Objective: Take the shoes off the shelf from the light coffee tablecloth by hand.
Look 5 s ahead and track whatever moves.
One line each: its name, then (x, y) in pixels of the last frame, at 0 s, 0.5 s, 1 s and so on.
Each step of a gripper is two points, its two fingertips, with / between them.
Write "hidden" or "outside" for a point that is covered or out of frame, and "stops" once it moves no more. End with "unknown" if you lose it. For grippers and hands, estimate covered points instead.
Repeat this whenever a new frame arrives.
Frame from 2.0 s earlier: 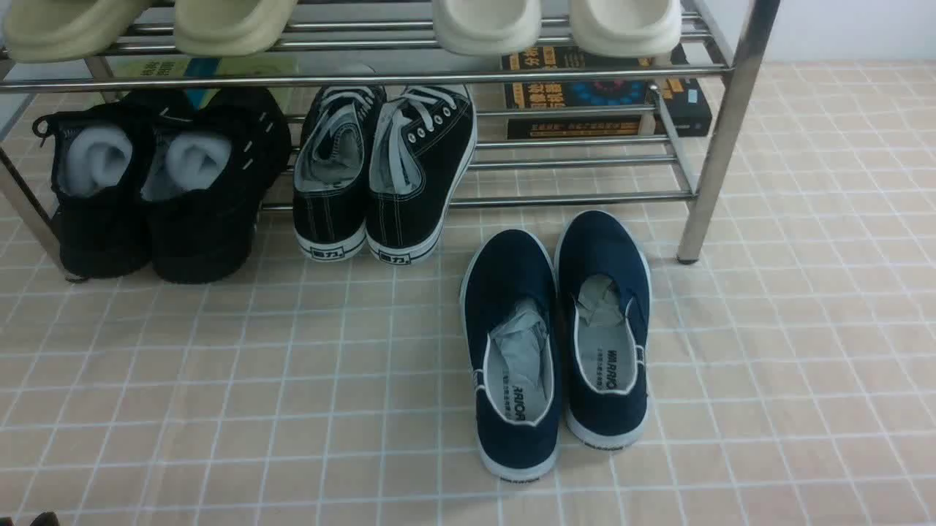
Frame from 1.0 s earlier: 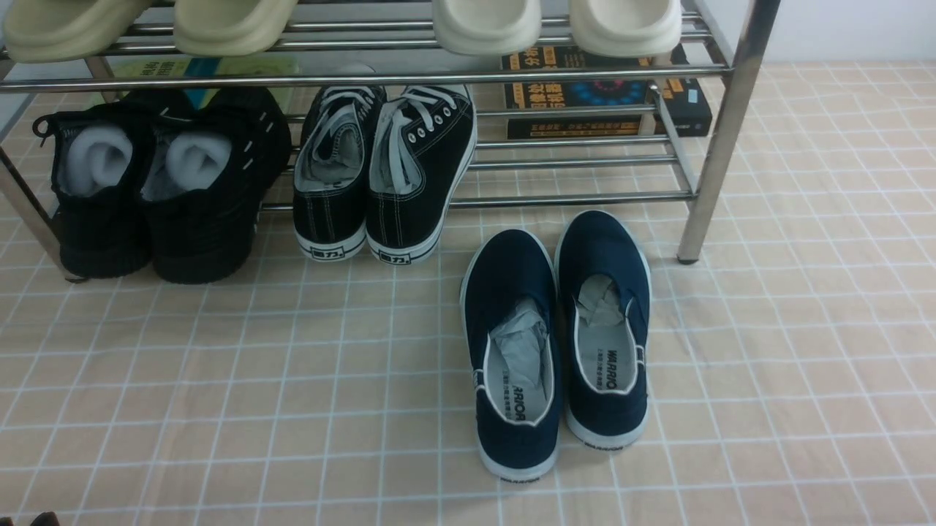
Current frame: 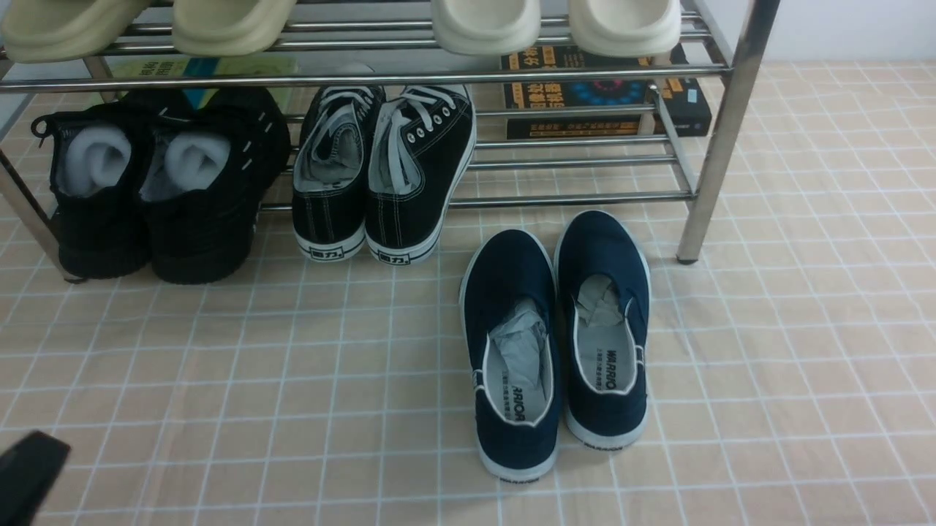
black knit sneaker: (111, 186) (111, 186) (111, 186) (111, 186) (111, 186) (111, 186) (88, 177) (20, 297) (38, 361) (46, 407) (44, 419)
robot's left gripper: (56, 465)/(59, 457) outside outside outside/(4, 202) (44, 215)/(72, 166) (74, 209)/(80, 201) (40, 179)/(43, 176) outside outside outside outside

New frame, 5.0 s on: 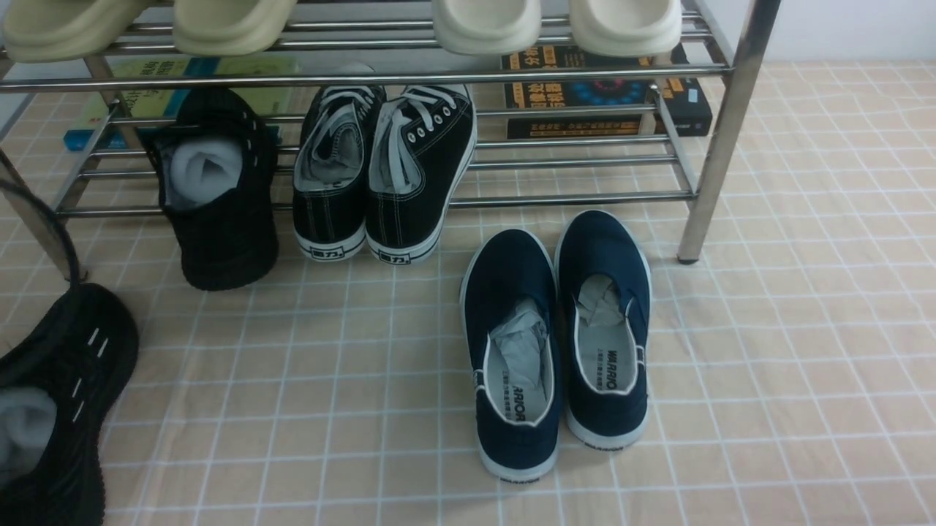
black knit sneaker: (219, 188) (219, 188) (219, 188) (219, 190) (203, 210) (151, 302) (177, 390) (179, 401) stops
robot's left gripper: outside (45, 265)/(46, 264) (105, 186)/(134, 167) (147, 217)/(186, 195) (167, 221)/(168, 220) (98, 313)/(99, 312) (129, 411)/(131, 410) (113, 416)/(142, 403) (79, 391)/(92, 387) (62, 470)/(62, 470) outside

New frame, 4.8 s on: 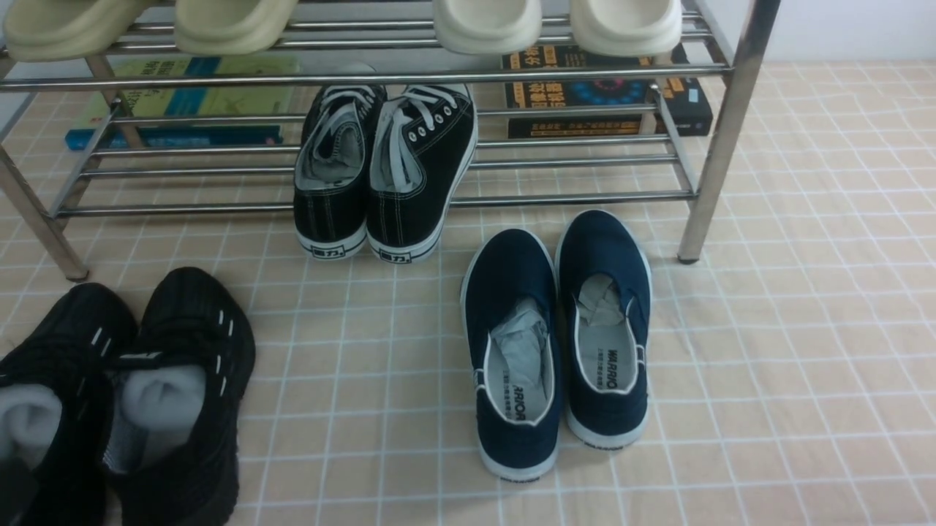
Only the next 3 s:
robot's left gripper: (19, 483)/(21, 482) outside outside outside outside outside outside

